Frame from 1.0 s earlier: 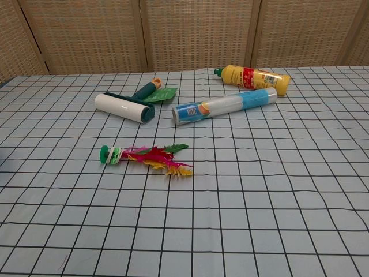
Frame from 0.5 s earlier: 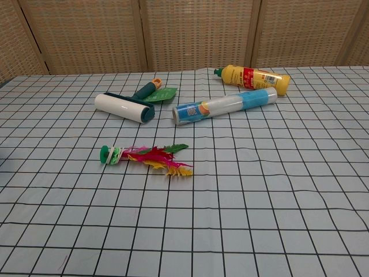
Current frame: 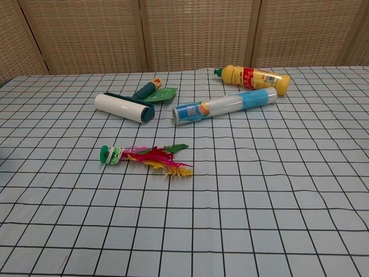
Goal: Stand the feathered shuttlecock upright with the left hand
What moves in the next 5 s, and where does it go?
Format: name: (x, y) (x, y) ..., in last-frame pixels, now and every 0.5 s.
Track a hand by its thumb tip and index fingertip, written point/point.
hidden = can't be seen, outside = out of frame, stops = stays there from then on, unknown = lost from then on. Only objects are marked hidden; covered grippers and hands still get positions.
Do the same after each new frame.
colorful feathered shuttlecock: (146, 159) (146, 159) (146, 159) (146, 159) (146, 159) (146, 159) (146, 159) (135, 155) (120, 126) (102, 107) (102, 114)
silver robot left hand: outside (32, 133)/(53, 101) (95, 143)/(107, 124) (143, 157)/(152, 142) (164, 168)/(172, 155) (175, 173)/(183, 160) (176, 167)/(176, 168) (163, 158)/(164, 156) (130, 106)/(132, 101) (82, 77)/(88, 72) (81, 88)/(86, 82)

